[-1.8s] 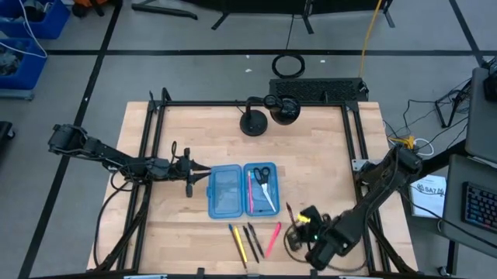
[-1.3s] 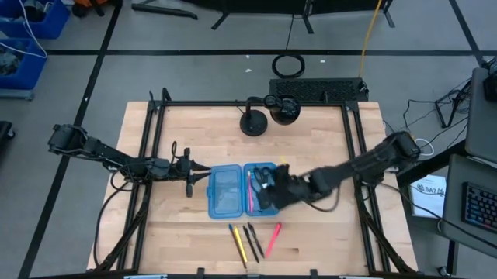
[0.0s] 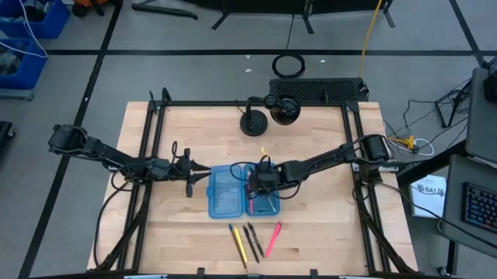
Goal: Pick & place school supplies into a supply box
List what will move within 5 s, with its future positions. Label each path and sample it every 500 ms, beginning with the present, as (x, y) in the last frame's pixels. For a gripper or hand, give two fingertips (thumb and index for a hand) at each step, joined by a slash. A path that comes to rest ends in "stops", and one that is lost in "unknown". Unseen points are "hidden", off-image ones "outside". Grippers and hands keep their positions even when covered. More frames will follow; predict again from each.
robot's left gripper: (211, 169)/(212, 173) (211, 169)/(212, 174) (211, 170)/(212, 175) (211, 171)/(212, 175) (212, 170)/(212, 174) (211, 174)/(211, 178) (212, 197)/(212, 198) (235, 229)/(235, 229) (234, 236)/(234, 237) (233, 229)/(238, 230) (222, 228)/(231, 228)
robot's right gripper: (256, 188)/(257, 188) (259, 189)/(261, 189) (256, 190)/(260, 189) (251, 186)/(255, 183) (270, 185)/(270, 185) (287, 170)/(287, 170) (293, 171)/(293, 170) (298, 167)/(298, 167) (299, 182)/(299, 182) stops

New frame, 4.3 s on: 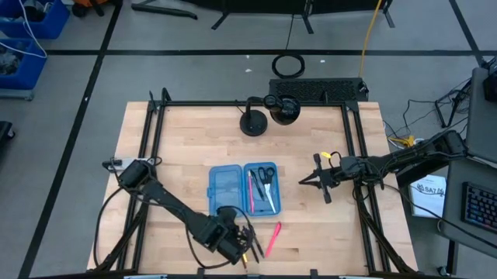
pencil with blue eraser: (238, 246) (238, 246) (238, 246) (238, 246) (238, 246) (238, 246) (228, 248) (237, 255) (242, 230) (248, 206) (253, 187)
robot's left gripper: (235, 230)/(236, 230) (222, 232)/(231, 232) (223, 225)/(231, 225) (228, 222)/(236, 223) (228, 227)/(235, 227) (228, 229)/(235, 229) (232, 227)/(233, 227) (242, 232)/(243, 232) (248, 204)/(249, 205) (252, 175)/(253, 175) (254, 175)/(255, 175)

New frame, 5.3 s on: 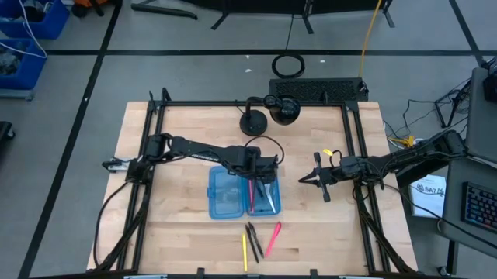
pencil with blue eraser: (253, 188) (252, 188) (252, 189) (252, 191) (251, 192) (250, 193) (250, 194) (252, 197) stops
robot's left gripper: (256, 171)/(257, 172) (252, 171)/(253, 172) (252, 174)/(253, 174) (248, 175)/(252, 175) (251, 176)/(251, 176) (250, 175)/(250, 175) (249, 176)/(249, 176) (250, 183)/(250, 183) (249, 185)/(253, 185) (259, 168)/(263, 172) (243, 184)/(243, 184)

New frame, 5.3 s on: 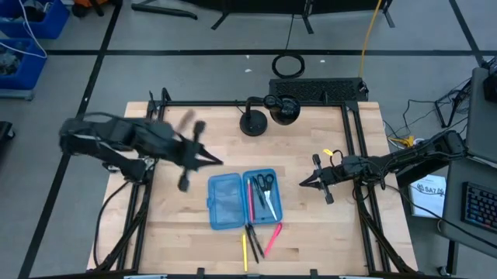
pink pen: (273, 239) (273, 239) (273, 239) (273, 239) (273, 239) (273, 239) (273, 239) hidden hidden (276, 198) (269, 197)
robot's left gripper: (225, 161)/(225, 162) (217, 170)/(217, 170) (209, 163)/(209, 165) (209, 162)/(209, 164) (210, 164)/(210, 166) stops
robot's right gripper: (299, 185)/(299, 185) (299, 184)/(299, 184) (292, 182)/(292, 182) (281, 204)/(281, 204) (275, 231)/(270, 224) (271, 249)/(265, 243) (271, 246)/(266, 241) (273, 245)/(272, 245) (279, 250)/(279, 249) (274, 213)/(273, 212) (272, 204)/(271, 204)

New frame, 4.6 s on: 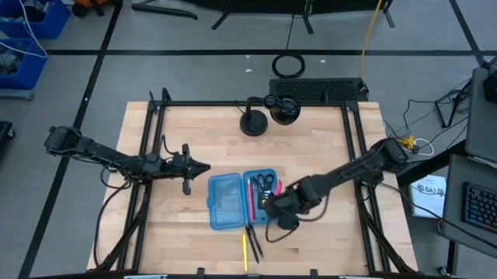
pink pen: (276, 198) (268, 196) (264, 198) (265, 195) (265, 195) (264, 196) stops
robot's left gripper: (211, 166)/(211, 168) (211, 166)/(211, 168) (211, 167)/(211, 169) (211, 166)/(211, 168) (211, 166)/(211, 168) (211, 166)/(211, 168) (211, 166)/(211, 168) (210, 165)/(210, 167) (211, 166)/(211, 168) (212, 179)/(212, 180) (233, 213)/(234, 215)
robot's right gripper: (274, 208)/(273, 208) (269, 204)/(269, 204) (264, 206)/(263, 206) (264, 203)/(263, 203) (267, 206)/(266, 206) (266, 203)/(264, 203) (262, 194)/(259, 194) (275, 154)/(275, 154) (291, 162)/(291, 162) (293, 164)/(293, 164) (293, 166)/(293, 166)

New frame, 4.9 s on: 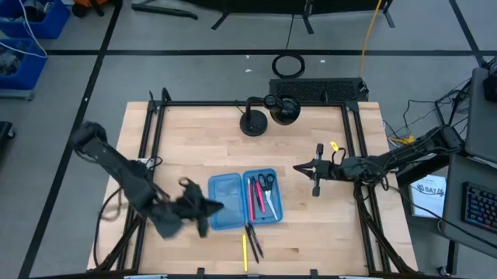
yellow pen: (245, 252) hidden hidden hidden hidden (245, 252) (238, 251) (236, 248) (235, 245) (242, 241) (252, 223)
human hand: outside outside outside outside (481, 3)/(485, 6) outside outside outside (157, 29)/(161, 33) (123, 74)/(130, 73) (41, 141)/(49, 137)
robot's left gripper: (225, 203)/(225, 205) (254, 239)/(255, 240) (244, 251)/(246, 252) (243, 251)/(247, 252) (237, 249)/(248, 252) (236, 250)/(247, 252) (224, 247)/(235, 250) (227, 241)/(237, 246) (234, 241)/(235, 242) (239, 244)/(240, 245) (252, 226)/(253, 227)
robot's right gripper: (293, 166)/(293, 166) (293, 176)/(293, 176) (297, 187)/(297, 187) stops

